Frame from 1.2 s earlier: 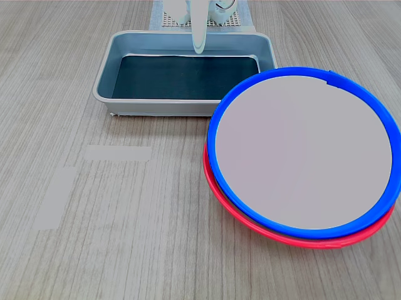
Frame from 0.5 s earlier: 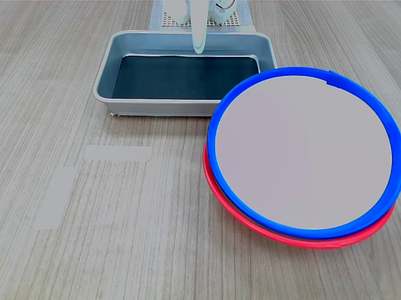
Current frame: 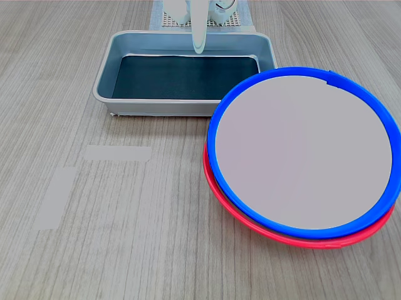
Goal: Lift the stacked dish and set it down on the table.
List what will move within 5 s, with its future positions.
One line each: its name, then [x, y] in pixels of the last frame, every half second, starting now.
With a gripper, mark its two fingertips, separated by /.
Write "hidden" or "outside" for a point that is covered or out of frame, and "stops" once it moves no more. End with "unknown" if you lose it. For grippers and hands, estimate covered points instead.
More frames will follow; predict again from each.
blue-rimmed white bowl: [305, 153] [305, 153] [305, 153] [306, 152] [277, 147] [205, 133] [132, 120] [90, 121] [92, 142] [94, 164] [95, 168]
white robot gripper: [199, 49]/[199, 53] outside outside outside [258, 93]/[248, 87] [196, 79]/[193, 74] [135, 66]/[138, 62] [100, 68]/[108, 63] [107, 95]/[113, 85] [114, 121]/[119, 107] [114, 104]/[119, 91]

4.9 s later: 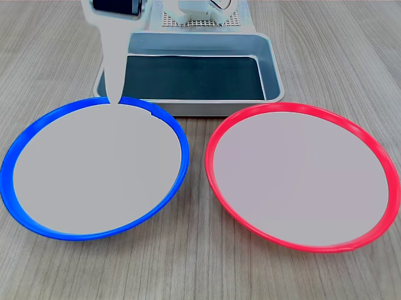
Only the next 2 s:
white robot gripper: [114, 104]/[119, 91] outside [197, 41]/[197, 46] [195, 47]/[195, 52] [195, 49]/[195, 53]

